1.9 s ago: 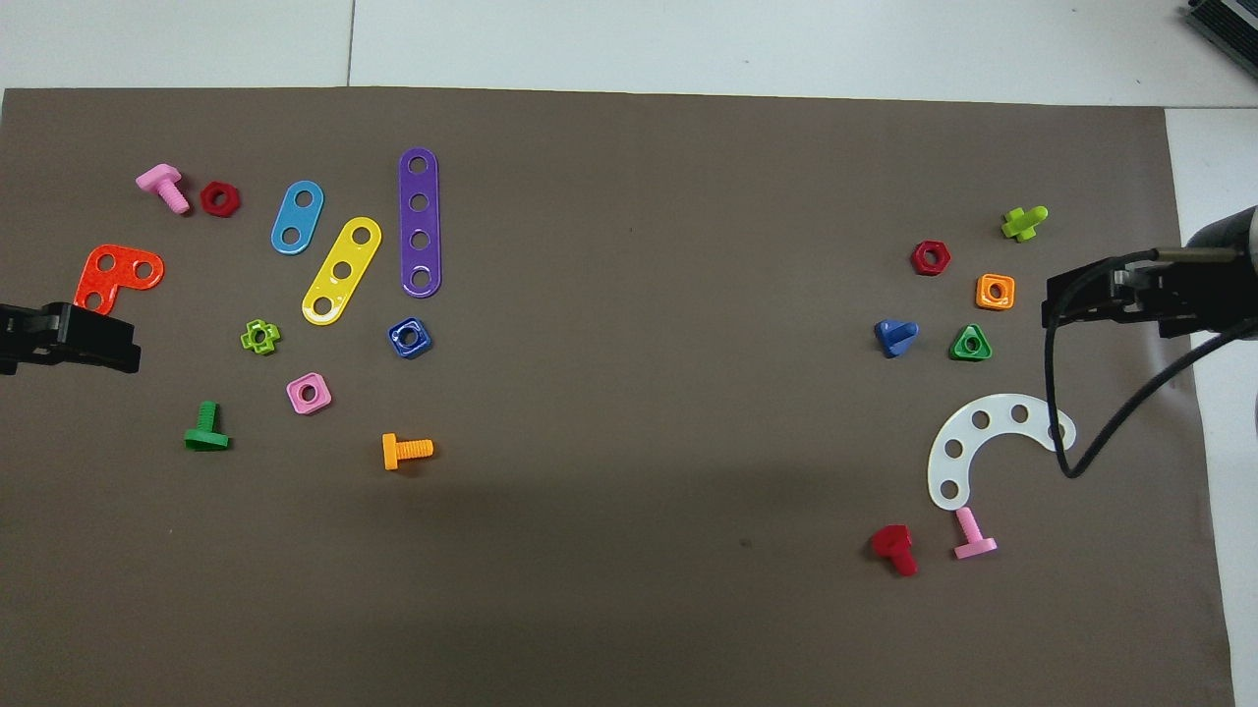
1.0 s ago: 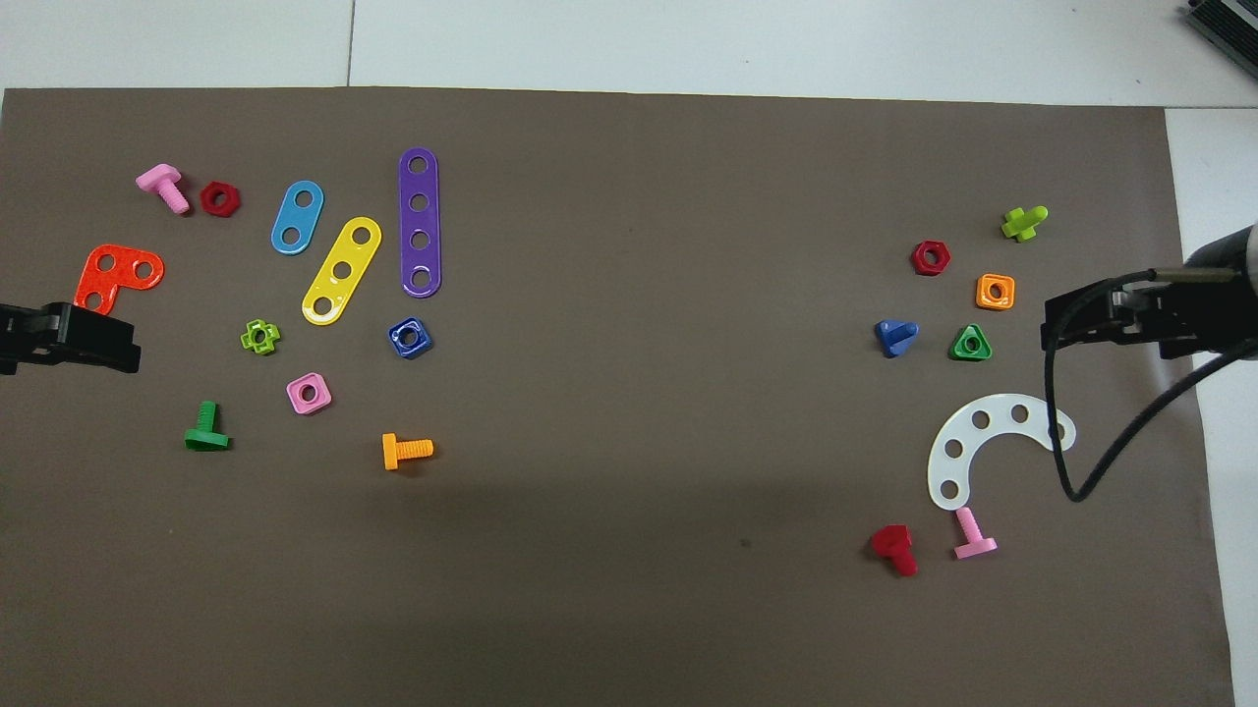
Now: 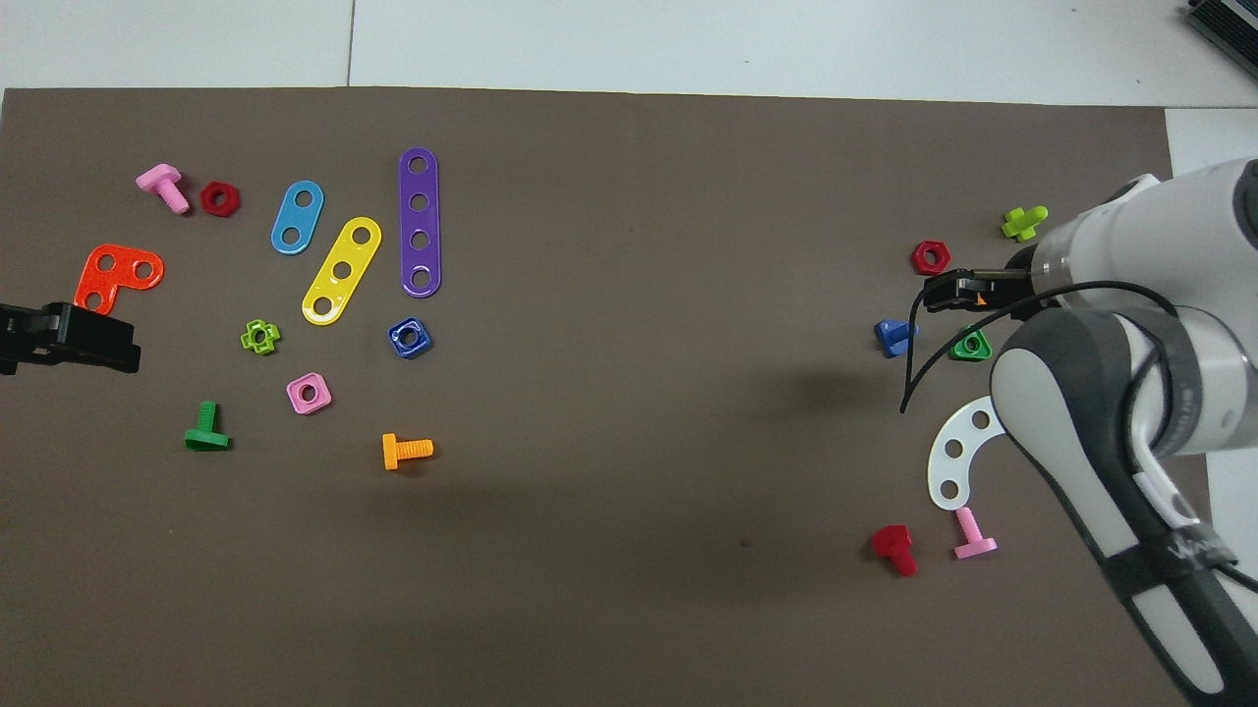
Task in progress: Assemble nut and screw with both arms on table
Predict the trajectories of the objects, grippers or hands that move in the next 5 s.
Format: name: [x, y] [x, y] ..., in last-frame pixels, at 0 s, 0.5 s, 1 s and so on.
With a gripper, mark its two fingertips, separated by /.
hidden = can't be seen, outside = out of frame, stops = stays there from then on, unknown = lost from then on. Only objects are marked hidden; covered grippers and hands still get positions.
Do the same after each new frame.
blue triangular-head screw: [896, 338] [896, 338] [896, 338] [880, 337] [863, 336] [769, 351] hidden [674, 375] stops
blue square nut: [409, 338] [409, 338] [409, 338] [409, 338] [409, 338] [409, 338] [409, 338] [409, 338] [436, 310] hidden hidden
robot's left gripper: [124, 357]/[7, 360] [125, 357]/[8, 360] [176, 341]/[61, 340] [298, 301]/[203, 317] [403, 285]/[334, 308] [430, 319]/[374, 348] [433, 327]/[382, 354] [424, 326]/[394, 342] [430, 312]/[399, 324] [589, 299]/[553, 305] [678, 340]/[642, 342]
robot's right gripper: [1010, 308]/[932, 302] [955, 300]/[891, 295] [935, 322]/[878, 318] [914, 326]/[883, 325] [878, 324]/[864, 323] [779, 337]/[765, 335] [691, 370]/[677, 366] [702, 374]/[663, 361] [813, 334]/[739, 309] [1032, 311]/[945, 293] [1167, 308]/[1065, 295]

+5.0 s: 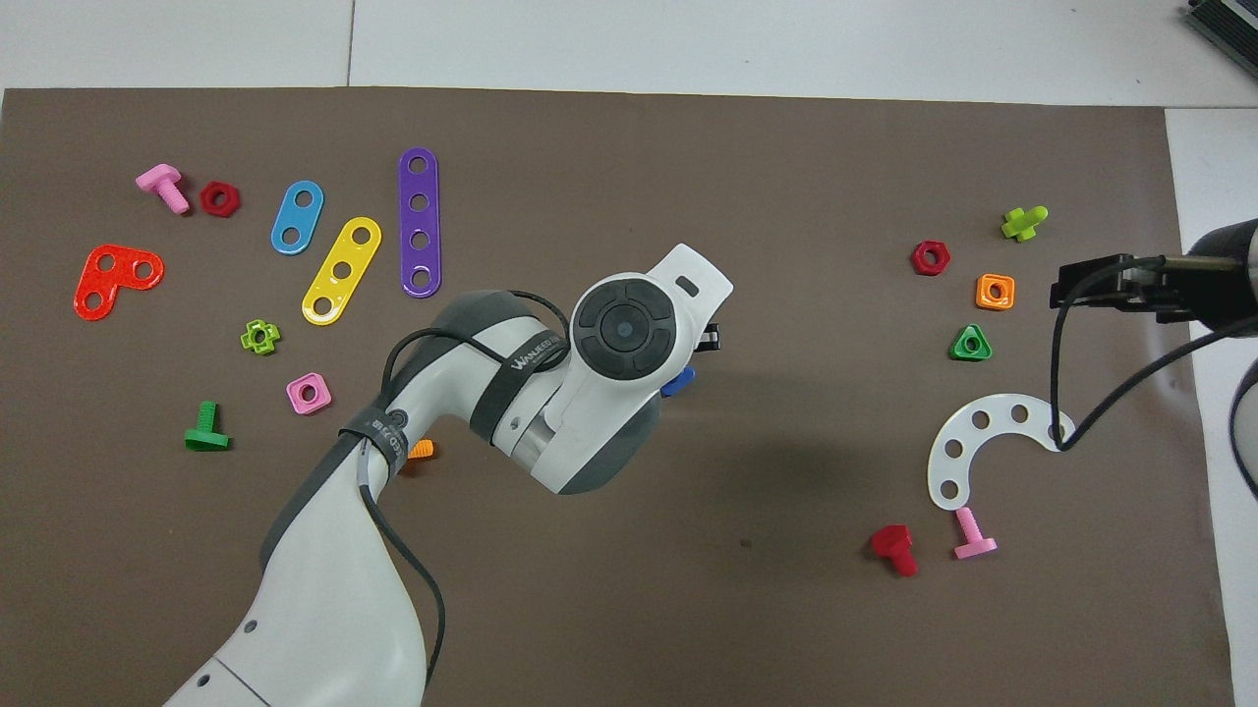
robot's left gripper: [676, 337]/[640, 340] [689, 357]/[653, 359] [690, 358]/[654, 360] [690, 358]/[654, 359] [685, 358]/[649, 359] [687, 352]/[651, 355] [698, 351]/[662, 353] [695, 347]/[659, 350] [695, 344]/[659, 347] [691, 367]/[655, 370] [688, 374]/[653, 376]

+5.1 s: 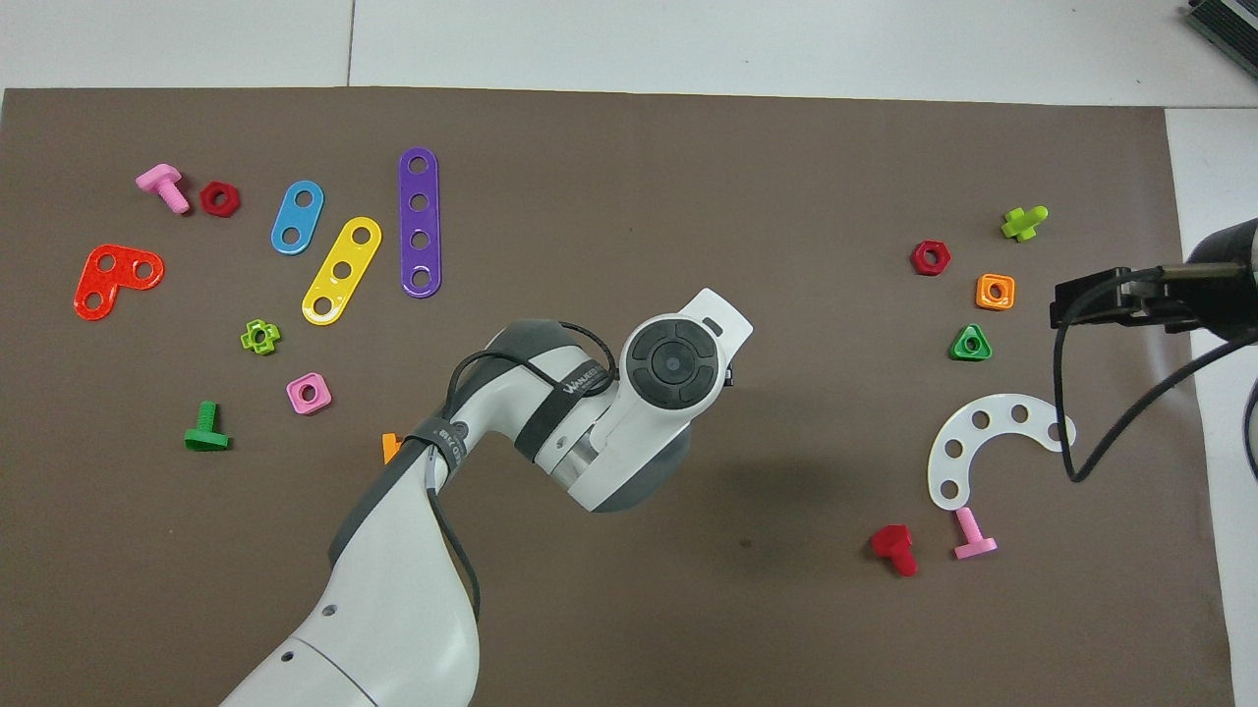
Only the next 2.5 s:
robot's left gripper: [688, 374]/[652, 377] [693, 337]/[621, 345] [427, 262]/[331, 273] [187, 299]/[72, 306] [194, 290]/[80, 296] unknown

